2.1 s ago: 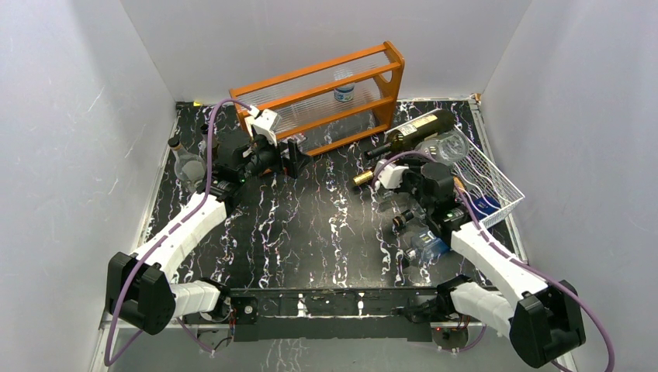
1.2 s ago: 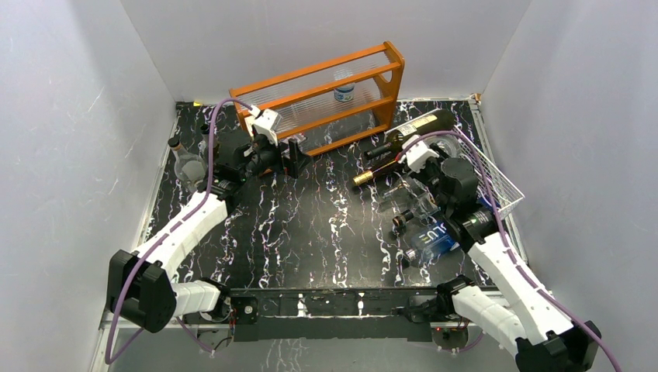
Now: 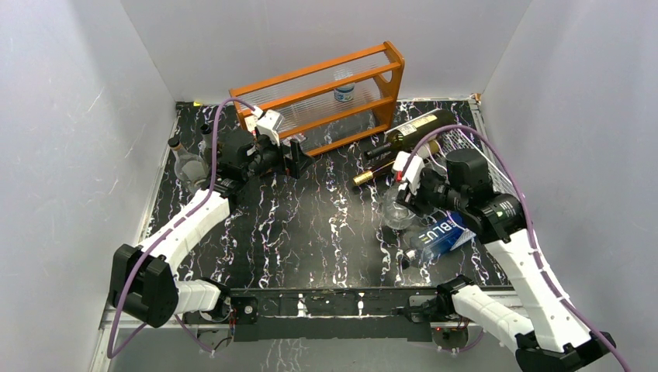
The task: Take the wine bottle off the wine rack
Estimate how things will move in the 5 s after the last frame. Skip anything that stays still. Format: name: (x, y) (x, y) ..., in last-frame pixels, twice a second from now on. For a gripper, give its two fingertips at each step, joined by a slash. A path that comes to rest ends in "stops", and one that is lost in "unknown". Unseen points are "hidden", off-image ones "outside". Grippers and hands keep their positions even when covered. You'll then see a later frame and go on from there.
clear glass bottle: (400, 203) (349, 214) (338, 221) (330, 227) (330, 227) (330, 227) (314, 223) (288, 217) (252, 201) (228, 192) (219, 191)
robot's left gripper: (291, 149)/(314, 159) (296, 150)/(319, 160) (284, 170)/(306, 182) (307, 198)/(328, 209) (320, 200)/(347, 215) (320, 201)/(339, 211) (320, 202)/(330, 207) (272, 190)/(282, 192) (229, 179)/(240, 179) (211, 170)/(222, 168) (200, 172)/(210, 168)
robot's right gripper: (396, 199)/(402, 185) (348, 198)/(352, 186) (322, 214)/(325, 202) (337, 199)/(354, 169) (400, 156)/(437, 153) (401, 161)/(437, 163) (393, 157)/(429, 157) (401, 161)/(436, 162) stops

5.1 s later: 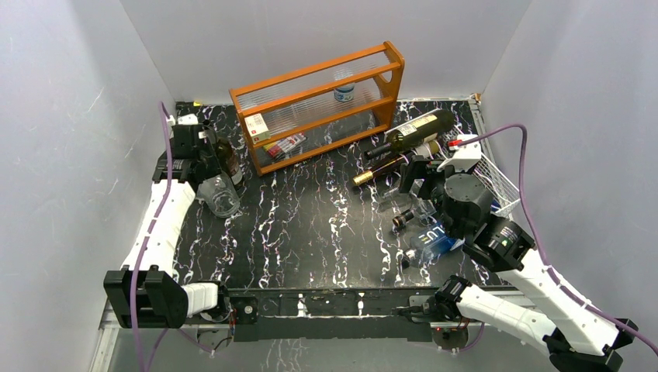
robot's left gripper: (201, 171)/(211, 168) (188, 167)/(217, 157) (208, 143)/(239, 137) (280, 141)/(305, 149) (291, 126)/(316, 136) (292, 146)/(316, 157) (293, 144)/(318, 157) (292, 143)/(317, 156) stops
robot's right gripper: (403, 164)/(438, 164) (401, 164)/(437, 164) (399, 168)/(434, 167) (391, 169)/(426, 166) (400, 170)/(436, 163) (406, 161)/(439, 150) (397, 158)/(421, 136) (391, 165)/(403, 137) (385, 165)/(388, 139) (383, 154)/(383, 133) (380, 146)/(380, 137)

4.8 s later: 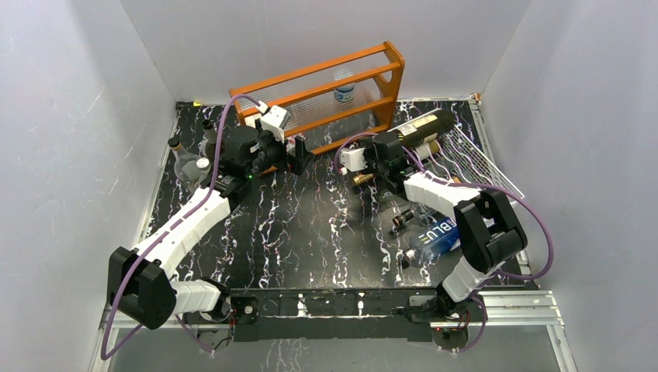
dark green wine bottle: (415, 132) (410, 136) (400, 147) (391, 160) (356, 182) (346, 206) (338, 215) (337, 216) (337, 216) (337, 216) (328, 214)
robot's left gripper: (288, 141)/(314, 154) (288, 142)/(314, 154) (288, 142)/(314, 155) (291, 145)/(316, 158) (281, 153)/(309, 161) (295, 178)/(316, 188) (306, 188)/(325, 199) (316, 186)/(335, 200) (328, 184)/(350, 200) (334, 184)/(345, 192) (323, 185)/(331, 190)
robot's right gripper: (383, 150)/(382, 133) (377, 149)/(376, 139) (385, 145)/(389, 135) (378, 146)/(385, 135) (346, 168)/(352, 158) (338, 187)/(343, 178) (328, 197)/(336, 180) (336, 199)/(350, 169) (374, 185)/(401, 164) (396, 168)/(430, 164) (402, 165)/(437, 164)

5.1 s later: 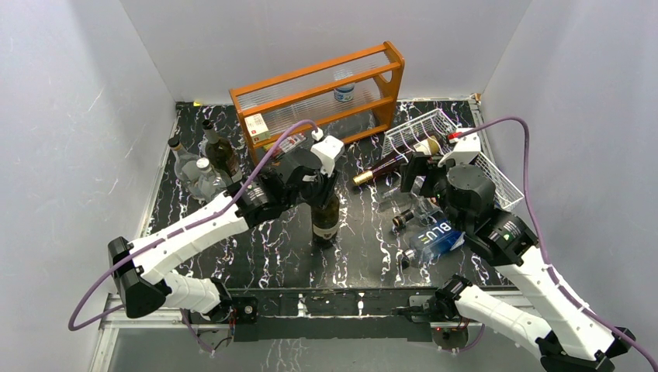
dark green wine bottle: (325, 214) (277, 186) (262, 179) (251, 174) (245, 172) stops
robot's left gripper: (324, 185)/(332, 190) (273, 156)/(282, 158) (242, 140)/(252, 141) (232, 144)/(241, 144) (217, 142)/(251, 140) (230, 126)/(264, 129) (284, 128)/(307, 139) (311, 166)/(331, 182) stops
robot's right gripper: (402, 165)/(437, 164) (401, 169)/(436, 164) (406, 166)/(441, 163) (403, 161)/(439, 158) (394, 161)/(429, 158) (390, 167)/(425, 163) (391, 191)/(422, 177) (418, 245)/(429, 215) (439, 264)/(434, 233) (434, 252)/(426, 223) (431, 254)/(421, 227)

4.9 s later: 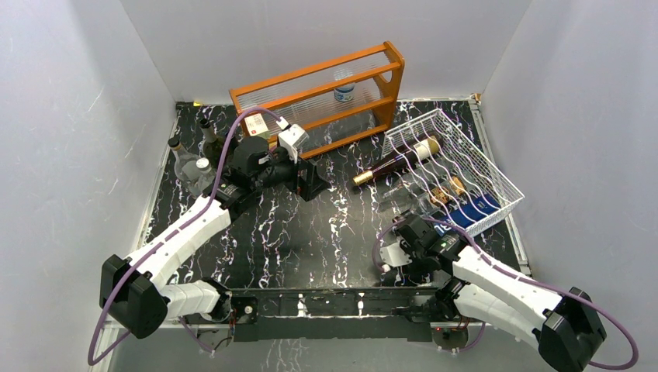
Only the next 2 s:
blue square glass bottle: (451, 231) (449, 232) (433, 238) (409, 246) (382, 245)
robot's right gripper: (433, 254)/(423, 226) (427, 254)/(417, 228) (404, 264)/(394, 237) (382, 264)/(375, 235) (355, 248)/(356, 216)

